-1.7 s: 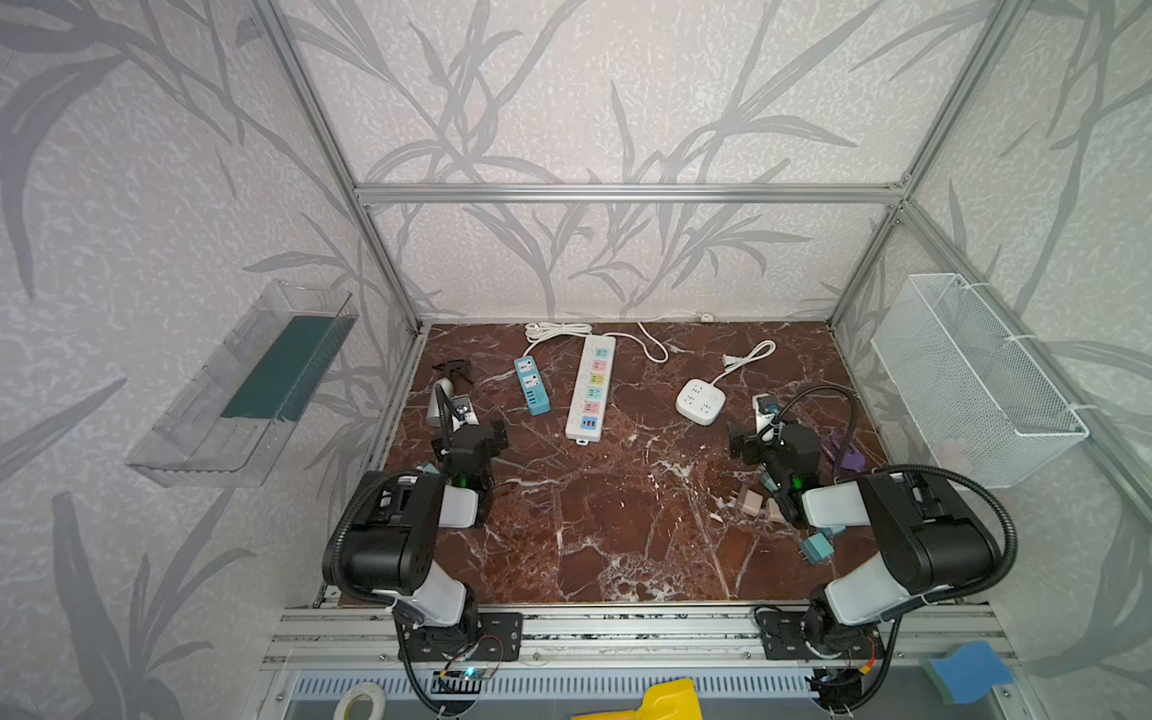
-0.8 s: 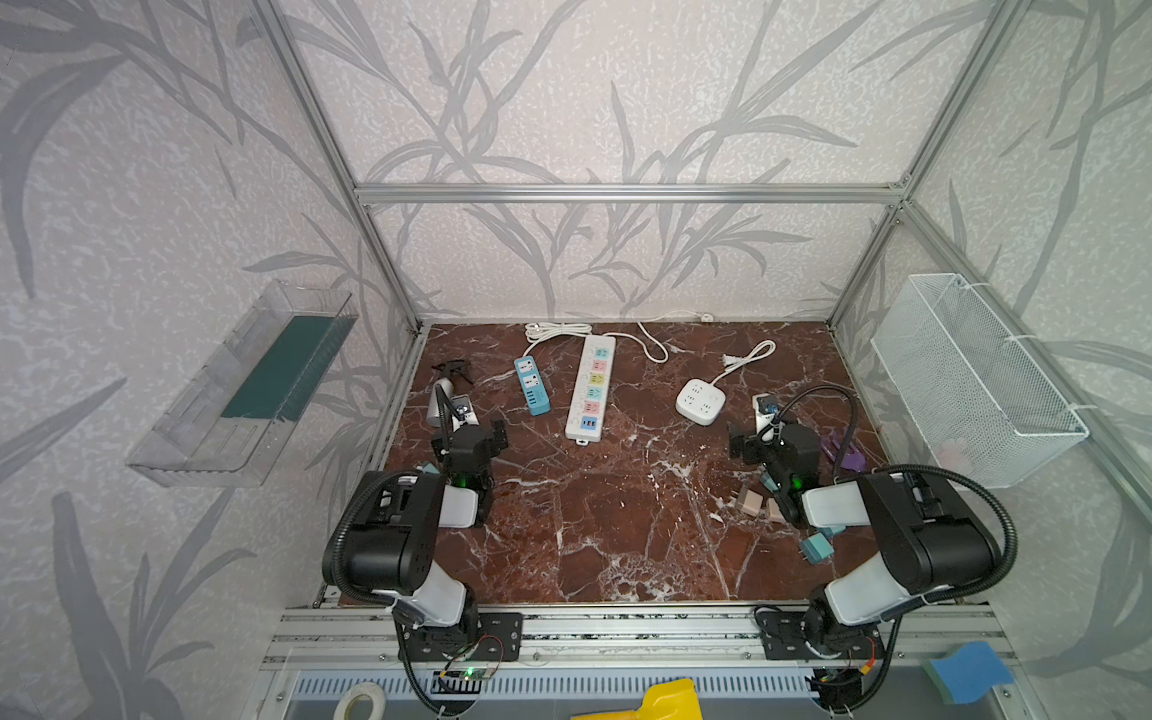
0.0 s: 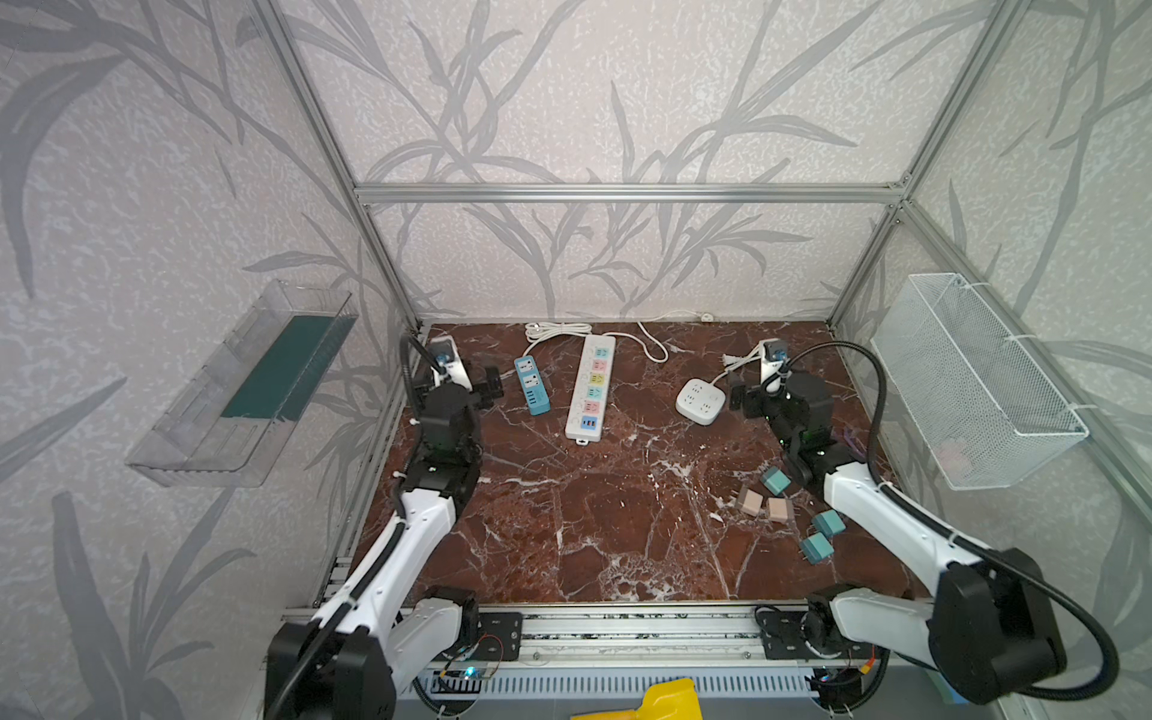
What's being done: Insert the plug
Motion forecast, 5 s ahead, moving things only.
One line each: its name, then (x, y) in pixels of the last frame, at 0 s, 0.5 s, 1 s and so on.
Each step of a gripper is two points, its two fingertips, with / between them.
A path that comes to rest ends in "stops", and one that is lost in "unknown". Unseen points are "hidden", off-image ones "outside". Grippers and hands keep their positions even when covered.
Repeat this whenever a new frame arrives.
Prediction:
blue power strip: (531, 383) (531, 383) (531, 383) (531, 383) (532, 391) (545, 425) (563, 462) stops
left gripper: (448, 367)/(493, 367) (477, 367)/(514, 366) (505, 367)/(535, 364) (519, 377)/(544, 373) (522, 396)/(545, 391) (534, 436)/(558, 429) (546, 474)/(573, 463) (529, 475)/(562, 454) (478, 462)/(505, 458) (461, 461)/(485, 454) (458, 455)/(478, 449)
right gripper: (731, 383)/(769, 371) (736, 395)/(763, 381) (741, 407)/(758, 392) (744, 413)/(756, 397) (747, 415)/(757, 398) (751, 416)/(760, 397) (743, 420)/(748, 400) (721, 430)/(720, 409) (707, 444)/(702, 421) (703, 446)/(696, 423) (701, 448)/(692, 424)

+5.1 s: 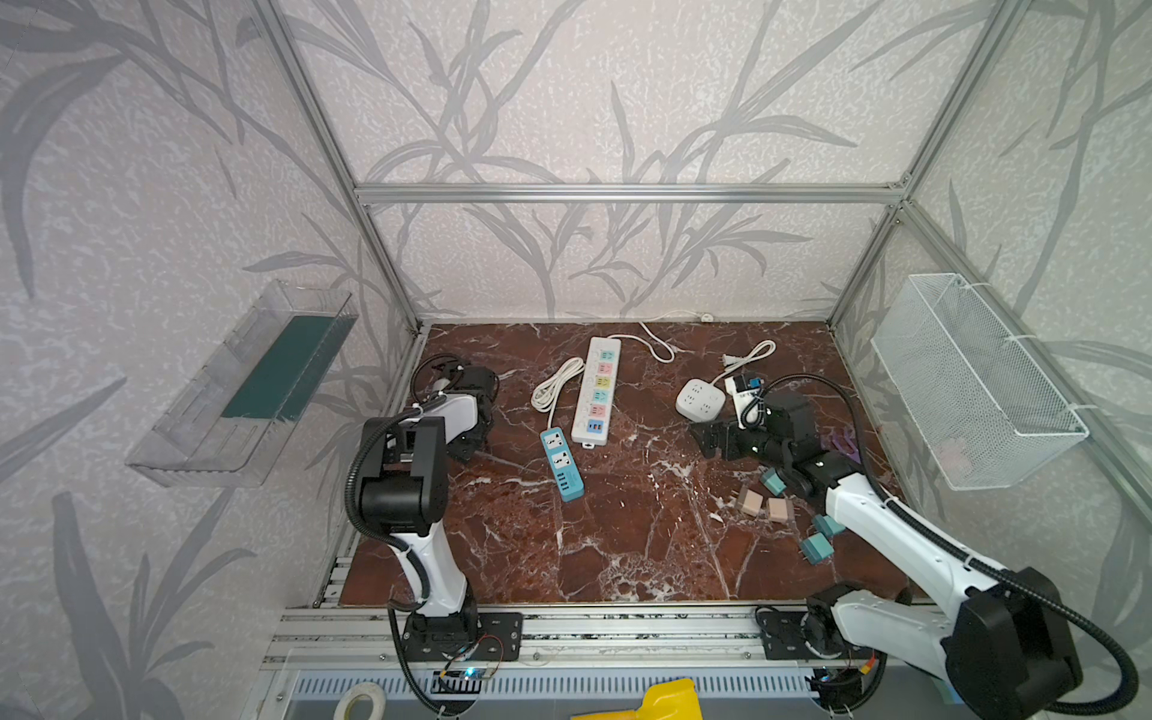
left gripper: (457, 454)/(477, 448) (485, 470)/(505, 468) (501, 496)/(521, 495) (496, 525)/(516, 520) (505, 530)/(523, 522) (509, 536)/(527, 527) (515, 527)/(534, 516) (500, 491)/(527, 475) (500, 486)/(528, 473) (507, 494)/(534, 487) (515, 499)/(539, 497)

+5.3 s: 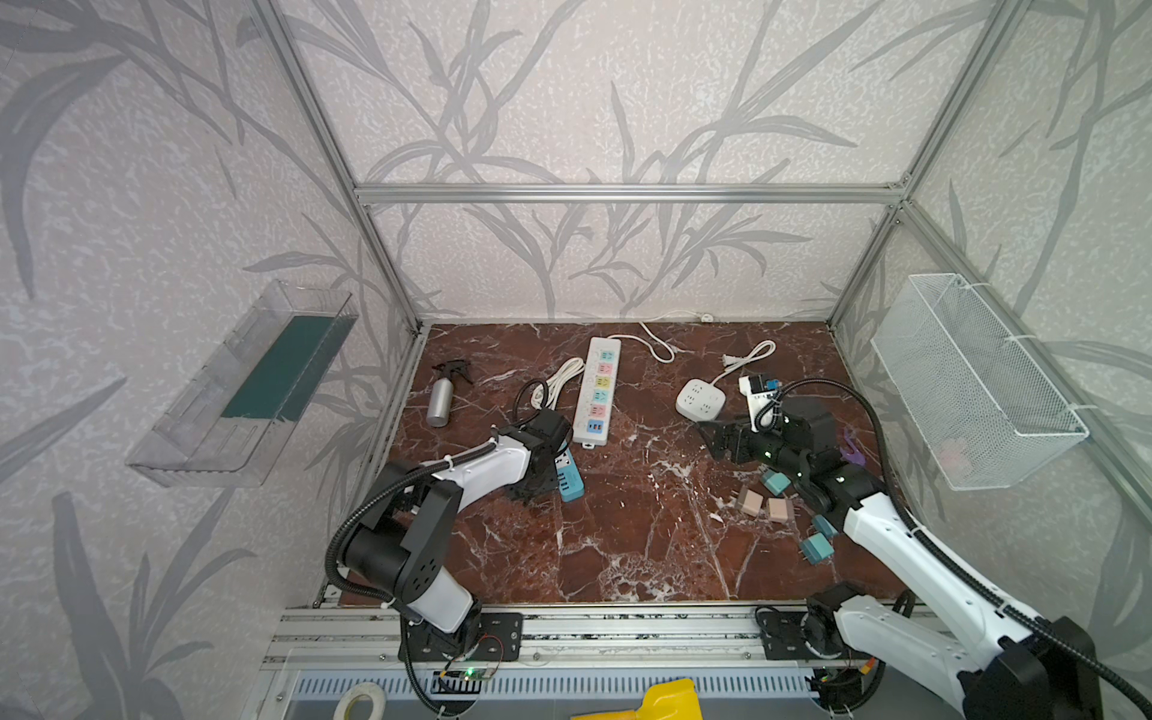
green plug: hidden hidden (614, 439) (623, 445) (631, 451) (634, 450) hidden hidden hidden hidden hidden
left gripper: (520, 497)/(542, 493) (522, 508)/(542, 499) (603, 441)/(623, 446) (613, 445)/(631, 452) (623, 448)/(639, 458) (604, 453)/(631, 460) (556, 449)/(585, 453) (526, 444)/(545, 451) (518, 446)/(537, 454) stops
right gripper: (707, 450)/(698, 425) (707, 450)/(698, 425) (695, 445)/(679, 421) (675, 452)/(660, 426) (655, 459)/(641, 431) (642, 458)/(631, 437) (612, 452)/(603, 436) (573, 449)/(565, 433) (558, 446)/(550, 431) stops

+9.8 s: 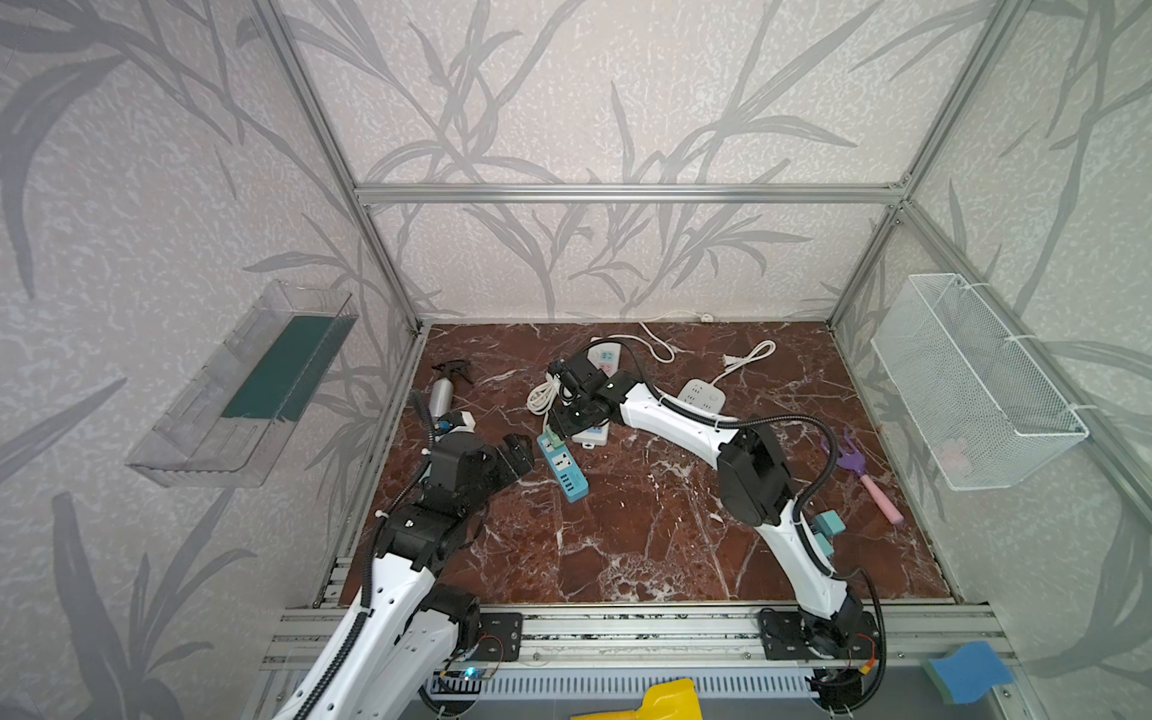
teal plug: hidden hidden hidden hidden (430, 479) hidden hidden (504, 504) hidden hidden hidden
left gripper: (509, 434)/(529, 443) (502, 434)/(523, 444) (457, 472)/(486, 472) (441, 474)/(466, 472) (424, 476)/(446, 472) (437, 477)/(459, 472) (461, 477)/(483, 473) (484, 505)/(505, 493) (488, 525)/(509, 512) (494, 508)/(514, 498) (498, 502)/(517, 493)
right gripper: (562, 437)/(549, 419) (567, 436)/(556, 418) (592, 425)/(581, 403) (628, 435)/(618, 413) (664, 445)/(655, 422) (673, 447)/(664, 423) (673, 445)/(663, 420) (678, 450)/(665, 426) (687, 454)/(673, 430) (691, 455)/(677, 430) (694, 462)/(677, 435)

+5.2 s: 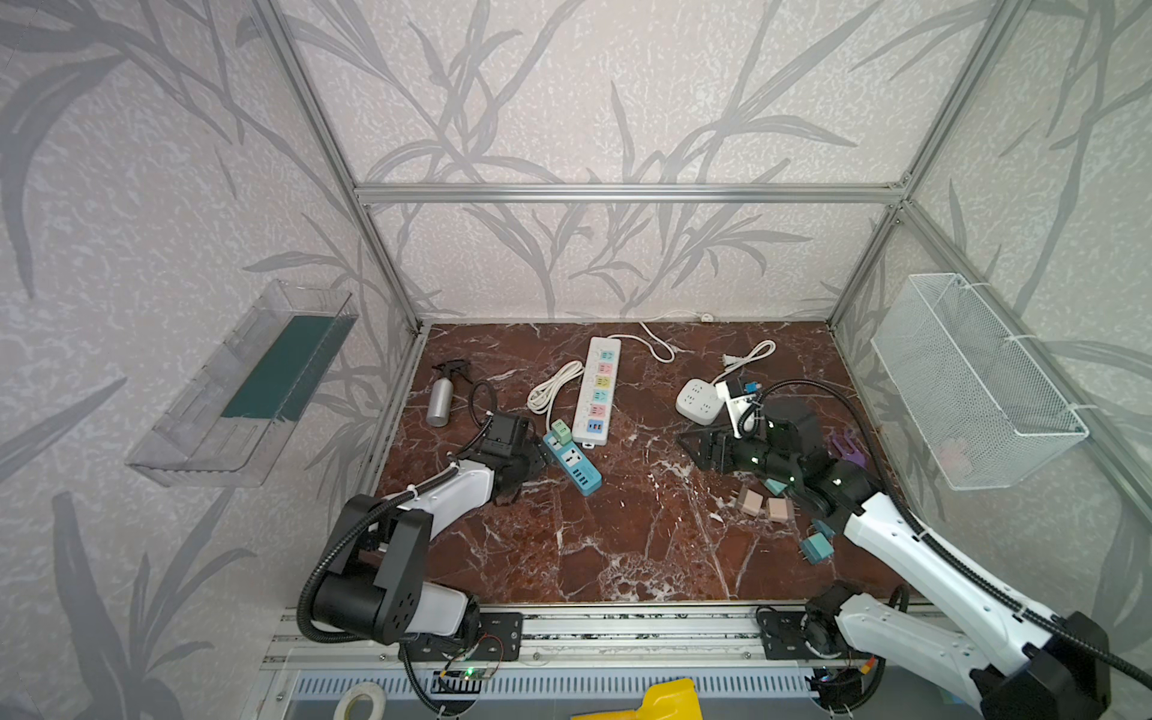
teal plug: hidden hidden hidden hidden hidden hidden (513, 484) hidden hidden hidden (574, 450)
left gripper: (499, 500)/(518, 491) (504, 488)/(524, 481) (498, 504)/(518, 495) (497, 534)/(517, 519) (502, 528)/(524, 514) (503, 502)/(531, 485) (489, 498)/(522, 472) (501, 507)/(531, 490) (505, 504)/(529, 493) (517, 497)/(538, 487) (563, 450)/(585, 455)

